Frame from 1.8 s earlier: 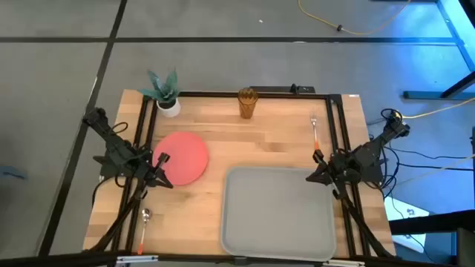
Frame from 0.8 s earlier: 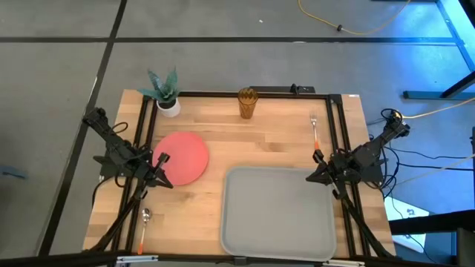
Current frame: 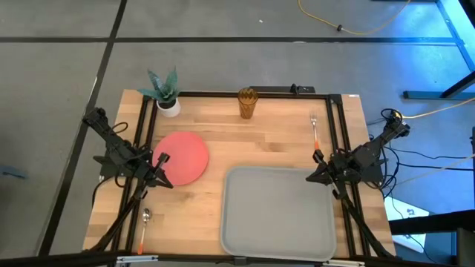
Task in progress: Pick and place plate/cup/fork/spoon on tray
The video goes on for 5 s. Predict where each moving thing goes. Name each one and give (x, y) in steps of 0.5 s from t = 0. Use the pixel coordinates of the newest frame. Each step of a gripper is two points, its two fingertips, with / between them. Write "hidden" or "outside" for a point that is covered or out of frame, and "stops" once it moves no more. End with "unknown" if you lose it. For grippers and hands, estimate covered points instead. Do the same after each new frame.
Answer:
robot's left gripper: (172, 189)/(172, 189) (177, 165)/(177, 165) (171, 155)/(171, 155) (175, 157)/(175, 157) (182, 160)/(182, 160) (189, 158)/(189, 158) (194, 158)/(194, 158) (215, 174)/(215, 174) (232, 183)/(232, 183) (236, 185)/(236, 185) (236, 179)/(236, 179)
robot's right gripper: (306, 180)/(306, 179) (306, 180)/(306, 179) (306, 180)/(306, 179) (306, 180)/(306, 179) (305, 175)/(305, 175) (302, 169)/(302, 169) (303, 174)/(303, 173) (302, 179)/(302, 178) (295, 182)/(296, 181) (285, 187)/(285, 187) (279, 185)/(280, 185)

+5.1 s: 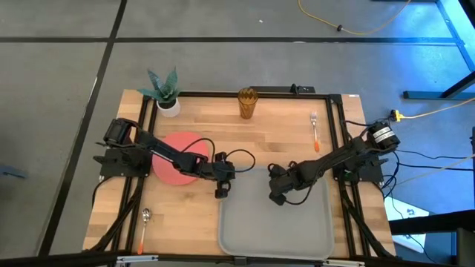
gray tray: (275, 211) (272, 203) (271, 203) (265, 197) (258, 191) (258, 191) (258, 191) (258, 191) (260, 185) (260, 180) (260, 178)
robot's left gripper: (235, 178)/(235, 178) (233, 173)/(233, 173) (231, 169)/(231, 169) (230, 161)/(230, 161) (225, 151)/(225, 151) (234, 161)/(234, 161) (240, 162)/(240, 162) (240, 166)/(240, 166) (239, 174)/(239, 174) stops
robot's right gripper: (277, 184)/(277, 183) (272, 175)/(273, 175) (272, 176)/(272, 175) (271, 171)/(271, 170) (271, 169)/(271, 169) (264, 174)/(265, 173) (262, 180)/(262, 180) (286, 174)/(287, 174) (293, 167)/(293, 166) (287, 156)/(287, 156) (279, 160)/(279, 159)

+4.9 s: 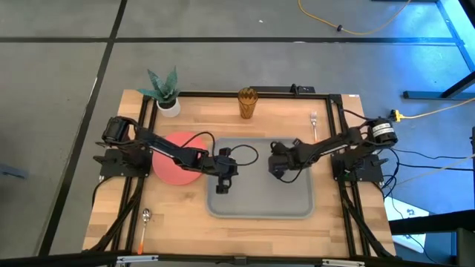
pink plate: (180, 158) (180, 158) (180, 158) (180, 158) (180, 158) (180, 158) (180, 158) (180, 158) (181, 156) (181, 153) (189, 151)
robot's left gripper: (238, 174)/(238, 174) (224, 168)/(224, 168) (203, 177)/(203, 177) (187, 188)/(187, 191) (182, 191)/(182, 194) (182, 189)/(182, 193) (180, 185)/(180, 188) (179, 183)/(179, 186) (178, 181)/(178, 184) (178, 178)/(178, 179) (176, 173)/(176, 173)
robot's right gripper: (281, 157)/(281, 156) (276, 165)/(276, 164) (275, 172)/(275, 172) (273, 172)/(274, 172) (273, 170)/(273, 169) stops

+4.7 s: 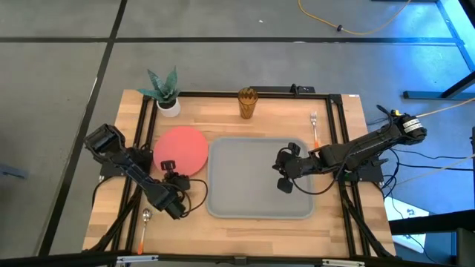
pink plate: (181, 152) (195, 150) (209, 148) (230, 151) (244, 160) (257, 169) (261, 172) stops
robot's left gripper: (178, 176)/(178, 176) (179, 173)/(179, 173) (199, 169)/(199, 169) (225, 171)/(225, 171) (242, 180)/(242, 180) (245, 187)/(245, 187) (245, 191)/(245, 192) (245, 191)/(244, 193) (244, 192)/(243, 194) (242, 180)/(241, 182) (231, 155)/(231, 157)
robot's right gripper: (272, 168)/(273, 167) (272, 168)/(273, 167) (273, 167)/(273, 167) (280, 162)/(280, 162) (281, 161)/(281, 160) (281, 161)/(282, 160) (281, 161)/(282, 160) (282, 161)/(282, 160) (282, 161)/(282, 160) (280, 160)/(280, 159) (271, 130)/(272, 129)

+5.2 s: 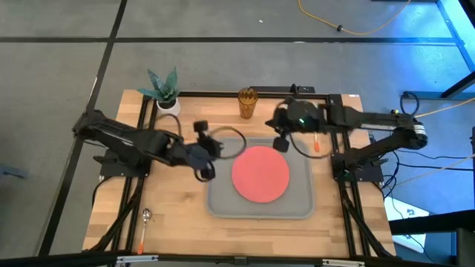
amber cup: (247, 102) (247, 102) (247, 102) (247, 102) (247, 102) (247, 102) (247, 102) (247, 102) hidden hidden (262, 119)
robot's left gripper: (224, 144)/(225, 146) (207, 121)/(208, 123) (204, 119)/(205, 122) (202, 119)/(203, 122) (202, 119)/(203, 122) (202, 119)/(203, 122) (202, 120)/(203, 122) (201, 120)/(202, 122) (201, 120)/(202, 122) (201, 120)/(202, 122) (202, 125)/(203, 128)
robot's right gripper: (265, 123)/(265, 122) (260, 102)/(261, 101) (255, 104)/(255, 100) (253, 104)/(253, 100) (252, 106)/(251, 102) (250, 106)/(250, 102) (250, 108)/(249, 104) (249, 109)/(249, 105) (250, 106)/(250, 105) (258, 110)/(258, 109) (261, 123)/(261, 122)

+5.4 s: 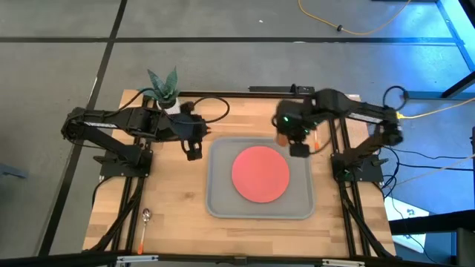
amber cup: (285, 131) (295, 142) (297, 146) stops
robot's left gripper: (211, 129)/(211, 132) (215, 130)/(215, 133) (215, 130)/(215, 133) (214, 130)/(215, 133) (213, 131)/(213, 133) (197, 135)/(197, 137) (174, 161)/(175, 163) (148, 192)/(150, 194) (151, 208)/(152, 209) (151, 227)/(151, 230) (146, 220)/(146, 223)
robot's right gripper: (289, 139)/(289, 138) (301, 152)/(301, 152) (297, 155)/(297, 155) (298, 156)/(299, 153) (301, 155)/(301, 151) (299, 145)/(299, 142) (296, 146)/(296, 142) (295, 146)/(295, 142) (288, 145)/(288, 141) (283, 144)/(283, 140) (279, 142)/(279, 139)

